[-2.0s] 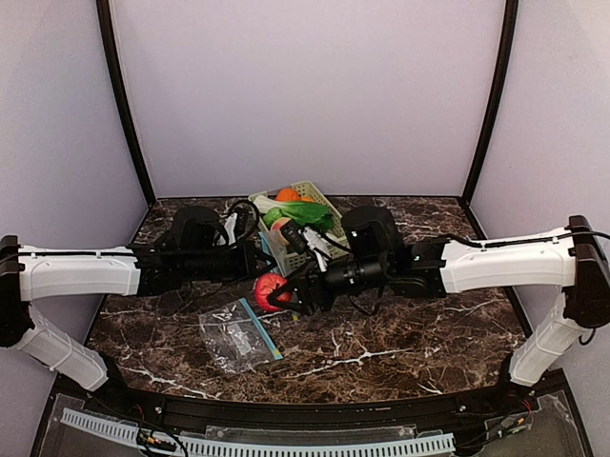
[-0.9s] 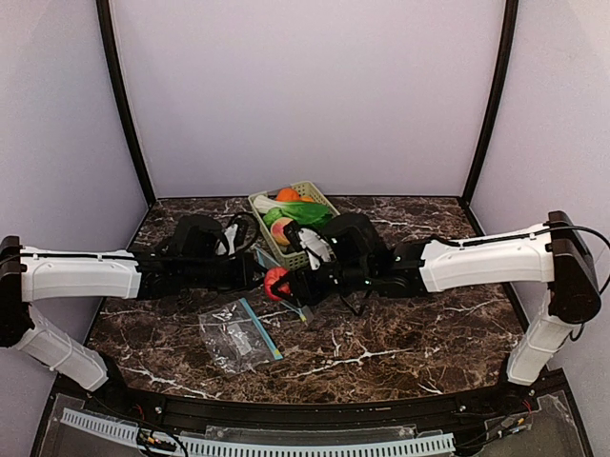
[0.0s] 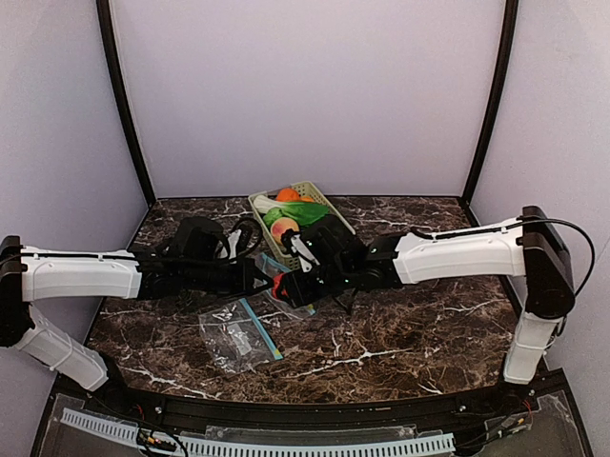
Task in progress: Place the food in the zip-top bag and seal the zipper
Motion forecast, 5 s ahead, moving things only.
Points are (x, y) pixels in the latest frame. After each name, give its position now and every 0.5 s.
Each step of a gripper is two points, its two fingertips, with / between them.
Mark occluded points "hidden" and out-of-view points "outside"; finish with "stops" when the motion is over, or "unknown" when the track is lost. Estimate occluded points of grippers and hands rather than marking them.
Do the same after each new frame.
right gripper: (277, 291)/(286, 278) (277, 292)/(284, 277) (276, 294)/(281, 276) (282, 285)/(288, 269) (298, 283)/(302, 270) (299, 281)/(303, 272) (297, 279)/(300, 275) (293, 271)/(294, 267) (287, 278)/(289, 275) (274, 283)/(275, 278) (275, 287)/(273, 276)

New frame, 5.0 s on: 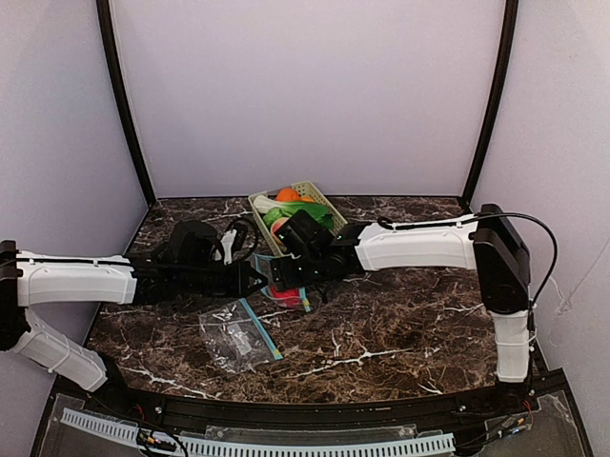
red apple: (285, 292) (291, 304) (290, 307) (264, 281) (242, 272) (232, 272) (230, 277) (229, 277) (231, 278) (240, 281) (290, 286)
clear zip-top bag with blue zipper: (281, 285) (281, 288) (280, 289) (259, 266) (236, 255) (226, 253) (225, 259) (225, 259) (227, 260) (238, 264) (280, 267)
peach: (284, 231) (284, 231) (284, 231) (284, 231) (284, 231) (284, 231) (284, 231) (284, 231) (289, 226) (305, 203) (330, 215)
left gripper: (268, 279)/(268, 283) (263, 275)/(263, 279) (264, 275)/(264, 279) (248, 252)/(248, 256) (224, 243)/(224, 247) (214, 242)/(214, 245) (214, 246)/(214, 250) (214, 247)/(214, 250) (218, 247)/(218, 251) (234, 250)/(234, 254) (268, 254)/(268, 258)
right gripper: (275, 288)/(273, 276) (285, 292)/(280, 277) (287, 297)/(280, 275) (283, 266)/(278, 254) (283, 252)/(279, 239) (282, 244)/(278, 229) (280, 239)/(276, 222) (279, 238)/(276, 221) (281, 230)/(282, 217) (296, 203)/(305, 196) (320, 214)/(330, 206)

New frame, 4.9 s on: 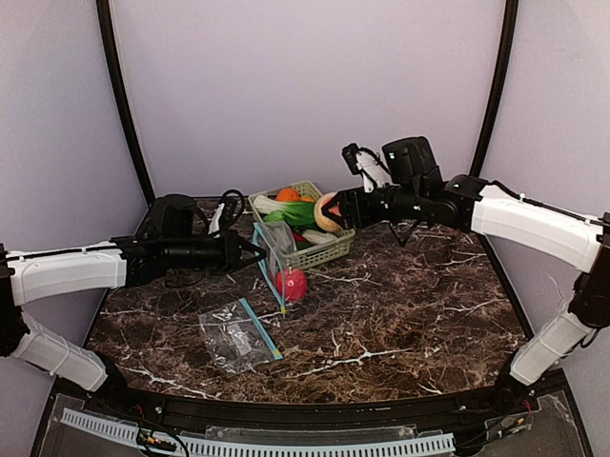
red apple: (291, 284) (283, 298) (283, 299) (279, 302) (278, 300) (276, 299) (272, 297) (267, 299) (263, 300) (261, 300) (257, 299)
clear zip-top bag with blue zipper: (280, 265) (281, 282) (280, 286) (274, 287) (271, 285) (269, 284) (264, 284) (257, 285) (254, 285) (253, 285) (248, 284)
peach: (333, 212) (315, 236) (277, 261) (268, 278) (269, 277) (270, 275) (263, 271) (254, 272) (250, 275) (250, 273) (243, 273)
left gripper: (267, 252)/(267, 256) (277, 268)/(277, 272) (273, 269)/(273, 273) (265, 268)/(265, 271) (259, 269)/(259, 272) (254, 270)/(254, 274) (252, 274)/(252, 278) (245, 280)/(245, 284) (239, 281)/(239, 285) stops
right gripper: (322, 210)/(332, 203) (308, 236)/(317, 227) (270, 261)/(280, 252) (261, 277)/(272, 268) (261, 277)/(272, 267) (259, 275)/(270, 266) (252, 271)/(263, 262) (240, 270)/(252, 262) (243, 265)/(253, 259) (255, 277)/(259, 271) (249, 283)/(252, 277)

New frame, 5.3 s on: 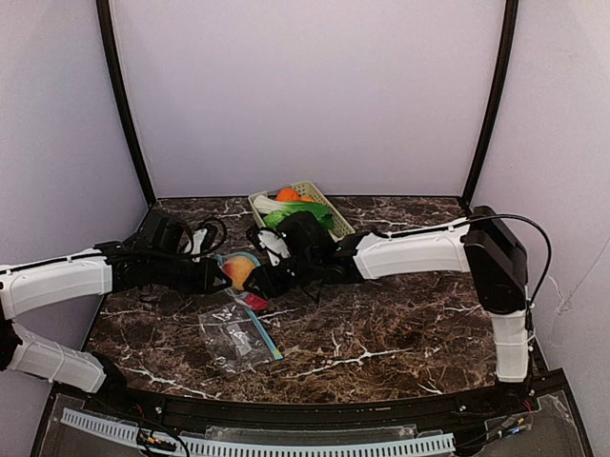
red apple: (254, 298) (255, 299) (254, 299) (254, 299) (264, 297) (272, 295) (271, 297) (274, 296) (275, 296) stops
clear zip-top bag with blue zipper: (245, 283) (245, 283) (245, 283) (245, 283) (250, 286) (256, 289) (256, 291) (259, 291) (261, 291) stops
peach: (239, 272) (240, 273) (239, 273) (238, 274) (242, 279) (243, 285) (242, 287) (243, 288) (247, 287) (249, 287) (254, 286)
left gripper: (232, 281)/(232, 285) (231, 279)/(231, 283) (232, 280)/(232, 284) (232, 280)/(232, 284) (232, 277)/(231, 283) (234, 277)/(231, 285) (239, 284)/(235, 292) (242, 287)/(237, 296) (245, 287)/(241, 295) (248, 288)/(243, 297) (248, 281)/(242, 289)
right gripper: (244, 286)/(248, 280) (259, 272)/(262, 268) (257, 277)/(259, 273) (257, 281)/(259, 278) (262, 283)/(264, 279) (264, 283)/(265, 279) (263, 284)/(264, 280) (260, 284)/(262, 280) (257, 286)/(259, 282) (256, 289)/(258, 286) (266, 289)/(267, 285)

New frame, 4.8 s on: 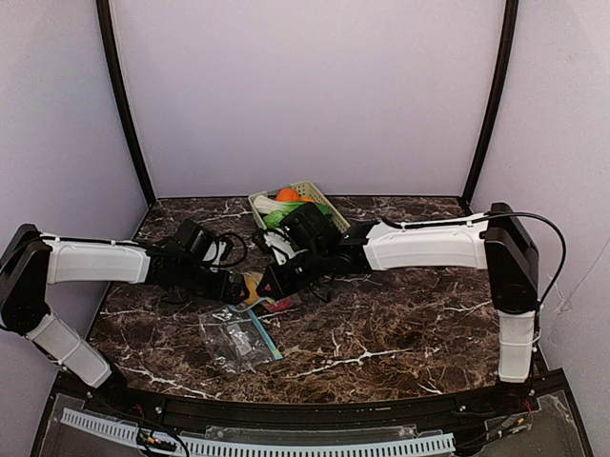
left gripper: (249, 290)/(244, 299) (247, 270)/(240, 277) (249, 280)/(245, 289) (257, 282)/(253, 290) (264, 284)/(260, 292) (259, 280)/(255, 288) (247, 272)/(244, 278) (242, 274)/(240, 278) (240, 273)/(238, 277) stops
right gripper: (256, 291)/(258, 288) (276, 287)/(277, 283) (277, 290)/(278, 286) (276, 291)/(277, 287) (276, 291)/(277, 288) (277, 291)/(278, 288) (278, 291)/(279, 288) (278, 291)/(279, 288) (278, 291)/(279, 288) (283, 270)/(282, 262) (289, 241)/(286, 228)

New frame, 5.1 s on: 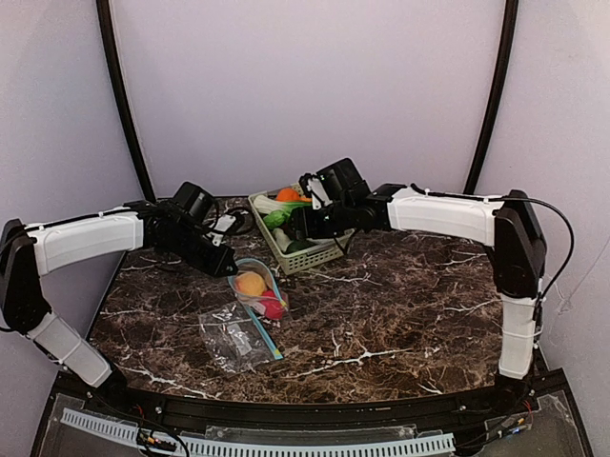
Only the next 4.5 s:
red apple: (272, 304) (269, 303) (267, 303) (267, 303) (265, 300) (265, 296) (272, 282) (285, 293) (292, 300) (294, 299)
clear zip-top bag with blue zipper: (259, 289) (258, 289) (256, 288) (255, 288) (255, 285) (255, 281) (265, 269) (276, 278) (281, 285) (283, 285)
peach: (249, 286) (247, 285) (245, 284) (245, 284) (245, 280) (246, 275) (255, 260) (269, 268) (274, 275) (274, 276)
bumpy green vegetable: (275, 218) (275, 218) (275, 218) (275, 218) (279, 214) (288, 210) (318, 210) (306, 251) (293, 272) (295, 277)
left gripper: (237, 269)/(235, 273) (236, 268)/(234, 272) (235, 267)/(233, 271) (234, 267)/(233, 270) (234, 264)/(233, 268) (237, 259)/(235, 263) (254, 244)/(252, 247) (264, 250)/(262, 254) (266, 256)/(265, 259) (265, 256)/(263, 260)
right gripper: (291, 233)/(287, 219) (283, 230)/(280, 216) (275, 226)/(274, 213) (271, 223)/(273, 212) (275, 215)/(279, 207) (285, 208)/(292, 203) (317, 208)/(323, 202) (303, 248)/(310, 242) (289, 270)/(297, 263) (289, 274)/(298, 268)

